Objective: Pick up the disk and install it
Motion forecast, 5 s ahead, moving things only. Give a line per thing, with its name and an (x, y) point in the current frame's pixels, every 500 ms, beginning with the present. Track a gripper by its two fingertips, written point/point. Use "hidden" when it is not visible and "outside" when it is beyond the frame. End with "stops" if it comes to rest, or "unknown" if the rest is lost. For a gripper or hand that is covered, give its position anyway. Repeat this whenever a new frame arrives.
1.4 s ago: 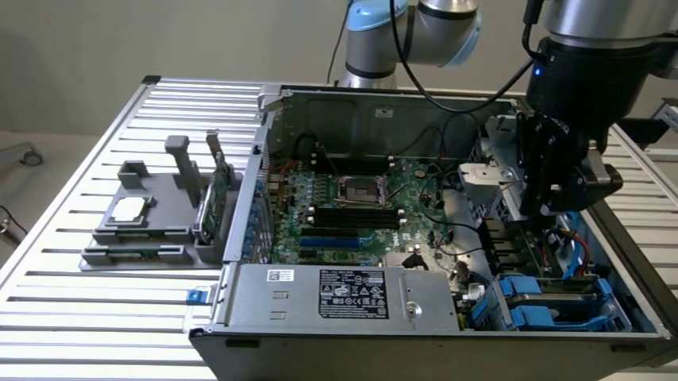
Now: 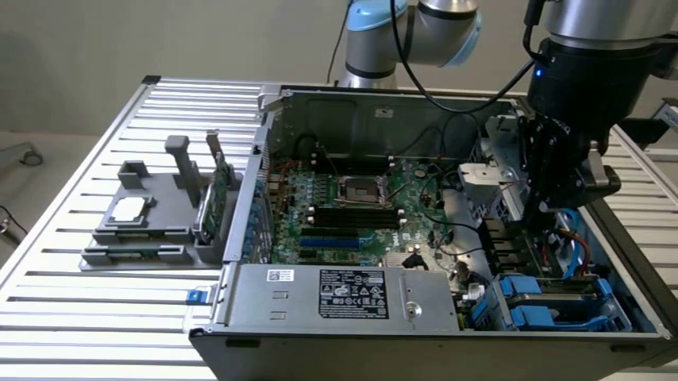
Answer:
gripper: (538, 222)/(535, 218) (541, 223)/(538, 219) (546, 227)/(543, 222) (546, 235)/(543, 230) (550, 244)/(546, 239) (555, 254)/(552, 249) (558, 265)/(555, 260) (557, 272)/(553, 266) stops

